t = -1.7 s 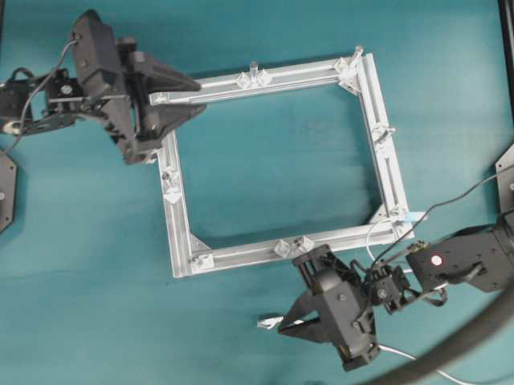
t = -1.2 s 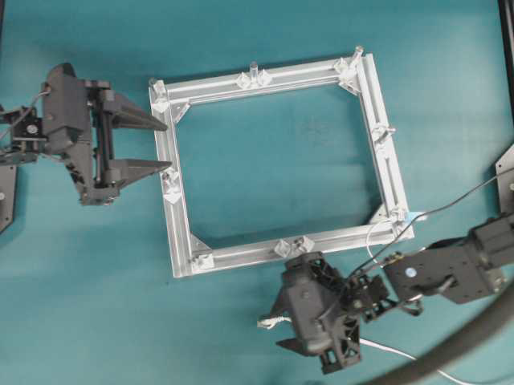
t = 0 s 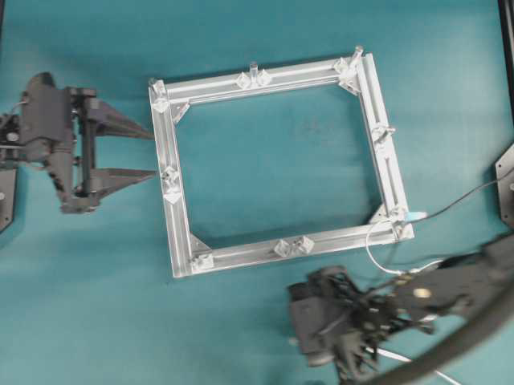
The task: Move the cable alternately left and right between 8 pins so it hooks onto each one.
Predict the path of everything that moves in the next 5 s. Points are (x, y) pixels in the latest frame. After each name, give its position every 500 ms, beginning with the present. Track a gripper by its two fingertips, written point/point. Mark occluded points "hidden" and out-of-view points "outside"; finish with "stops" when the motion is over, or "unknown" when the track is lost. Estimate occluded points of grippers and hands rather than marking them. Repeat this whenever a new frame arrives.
white network cable: (418, 329) (431, 317) (426, 300) (413, 289) (399, 280) (394, 273) (388, 271) (374, 270) (360, 269) (351, 267) (344, 264)
left gripper: (154, 136)/(157, 172) (107, 144)/(108, 182) (84, 140)/(84, 177) (76, 139)/(77, 176) (71, 139)/(71, 177) (67, 140)/(67, 177) stops
right gripper: (300, 338)/(300, 342) (328, 279)/(326, 283) (315, 208)/(313, 212) (273, 207)/(271, 211) (226, 223)/(225, 227) (221, 260)/(221, 265) (222, 290)/(221, 295) (193, 290)/(192, 295) (164, 291)/(163, 295) (143, 262)/(142, 266) (127, 226)/(124, 229)

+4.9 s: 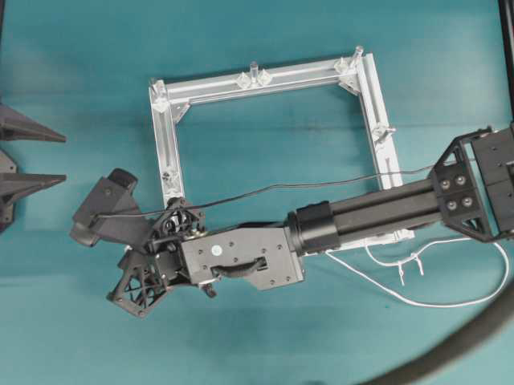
white network cable: (345, 265) (344, 261) (343, 255) (324, 244) (307, 235) (293, 232) (280, 228) (274, 224) (273, 223) (272, 221) (270, 219)
right gripper: (127, 233)/(124, 236) (146, 199)/(144, 203) (182, 169)/(180, 173) (174, 124)/(171, 127) (159, 88)/(156, 91) (136, 81)/(133, 84) (122, 68)/(119, 71) (127, 46)/(125, 49) (148, 45)/(145, 48) (175, 71)/(173, 75) (189, 102)/(187, 105)

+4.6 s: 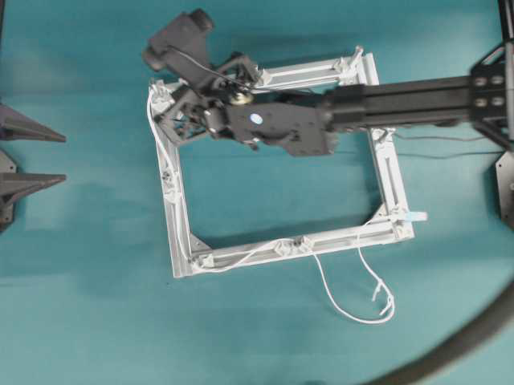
white network cable: (271, 221) (270, 218) (266, 214) (262, 211) (260, 204) (260, 192) (255, 182) (252, 175) (252, 171) stops
right gripper: (180, 77)/(177, 80) (191, 107)/(189, 110) (207, 116)/(205, 119) (223, 125)/(221, 128) (257, 117)/(254, 121) (315, 87)/(312, 90) (341, 63)/(339, 66) (355, 45)/(353, 48) (363, 43)/(361, 46) (372, 54)/(370, 57) (376, 62)/(374, 65)

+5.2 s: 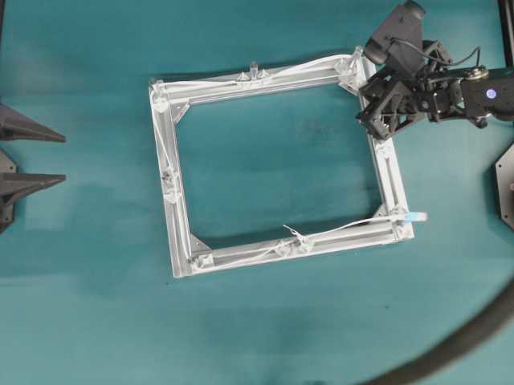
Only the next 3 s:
right gripper: (377, 65)/(375, 68) (378, 64)/(373, 71) (386, 66)/(380, 90) (389, 94)/(386, 121) (398, 124)/(397, 152) (434, 138)/(435, 168) (442, 148)/(445, 177)

